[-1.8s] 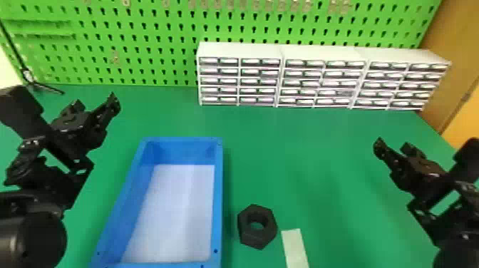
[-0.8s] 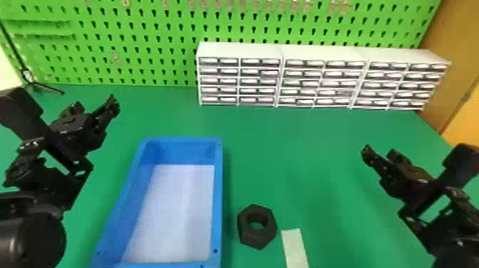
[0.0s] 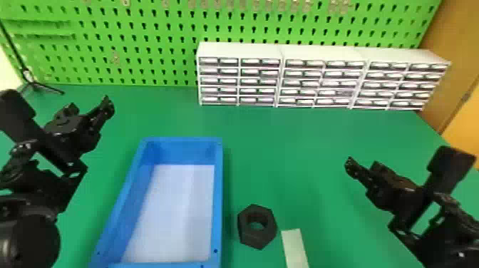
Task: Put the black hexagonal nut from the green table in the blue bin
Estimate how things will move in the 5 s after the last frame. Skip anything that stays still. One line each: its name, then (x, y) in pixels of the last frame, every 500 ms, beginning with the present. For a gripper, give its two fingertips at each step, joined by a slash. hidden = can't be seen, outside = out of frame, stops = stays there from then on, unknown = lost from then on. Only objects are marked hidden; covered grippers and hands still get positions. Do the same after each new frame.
robot's left gripper: (78, 103)/(108, 97) (75, 104)/(105, 98) (73, 106)/(103, 100) (72, 107)/(102, 100) (70, 108)/(101, 102) (70, 108)/(100, 102) (70, 109)/(100, 102) (70, 109)/(101, 102) (71, 108)/(102, 101) (75, 108)/(105, 101) (79, 108)/(109, 101)
robot's right gripper: (347, 158)/(369, 162) (305, 178)/(327, 178) (297, 189)/(319, 186) (289, 198)/(312, 196) (291, 206)/(315, 203) (290, 209)/(313, 206) (290, 209)/(313, 205) (292, 207)/(315, 204) (293, 205)/(316, 201) stops

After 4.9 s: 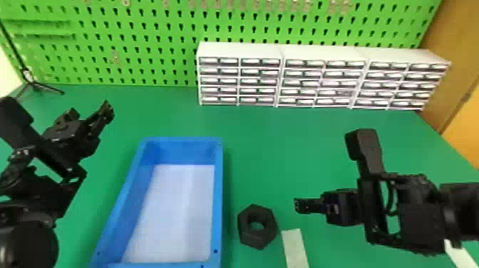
robot's left gripper: (78, 108)/(108, 101) (82, 107)/(112, 101) (85, 107)/(114, 100) (88, 107)/(117, 101) stops
robot's right gripper: (294, 203)/(317, 199) (291, 203)/(314, 200) (284, 204)/(306, 201) (273, 207)/(295, 204) (268, 210)/(289, 206) (267, 215)/(288, 210) (265, 215)/(286, 209) (261, 214)/(282, 208) (259, 216)/(279, 210) (259, 219)/(279, 212) (259, 221)/(278, 214)

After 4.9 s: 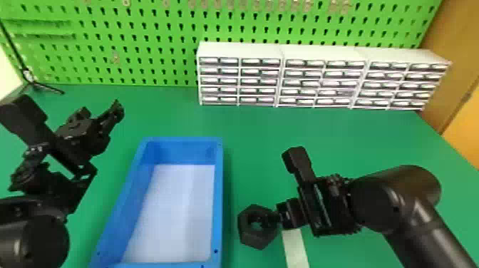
black hexagonal nut: (257, 227) (259, 228) (261, 229) (263, 226) (267, 221) (288, 203) (316, 165) (325, 126) (313, 87) (275, 80) (231, 101)
robot's left gripper: (90, 107)/(119, 101) (91, 107)/(120, 101) (91, 108)/(120, 102) (91, 108)/(120, 102) (91, 109)/(119, 103) (91, 109)/(120, 103) (92, 110)/(121, 104) (95, 112)/(124, 106) (97, 113)/(125, 107) stops
robot's right gripper: (259, 220)/(278, 214) (260, 224)/(280, 217) (262, 225)/(281, 218) (266, 224)/(275, 220) (266, 223)/(275, 219) (290, 200)/(299, 198) (324, 165)/(334, 165) (333, 125)/(344, 126) (322, 79)/(333, 78) (280, 69)/(292, 65) (230, 93)/(241, 87)

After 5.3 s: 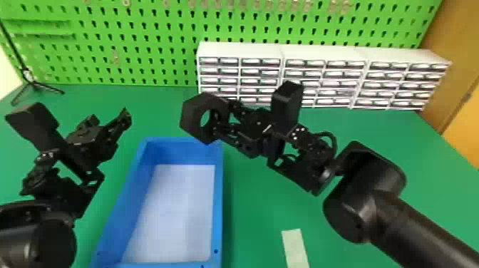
black hexagonal nut: (204, 118) (185, 139) (173, 154) (182, 156) (194, 171) (198, 180) stops
robot's right gripper: (207, 109)/(217, 101) (179, 134)/(188, 126) (173, 147)/(181, 138) (173, 153)/(189, 136) (173, 157)/(194, 135) (178, 152)/(200, 131) (207, 129)/(229, 113) (247, 112)/(271, 103) (294, 114)/(319, 113) (329, 120)/(355, 122) (337, 124)/(364, 126)

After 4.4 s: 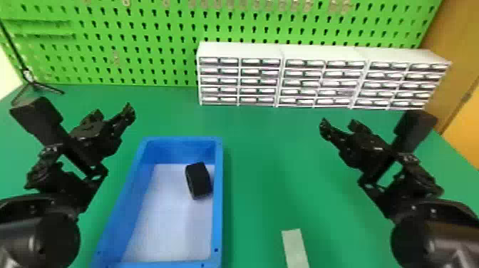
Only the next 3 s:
robot's left gripper: (103, 109)/(131, 104) (104, 110)/(131, 104) (104, 108)/(131, 102) (99, 101)/(127, 95) (99, 100)/(127, 95) (102, 99)/(130, 94) (105, 98)/(133, 93)
robot's right gripper: (323, 119)/(349, 120) (337, 124)/(364, 126) (341, 123)/(367, 126) (336, 120)/(362, 123) (330, 120)/(356, 122) (328, 121)/(354, 123) (326, 124)/(351, 126)

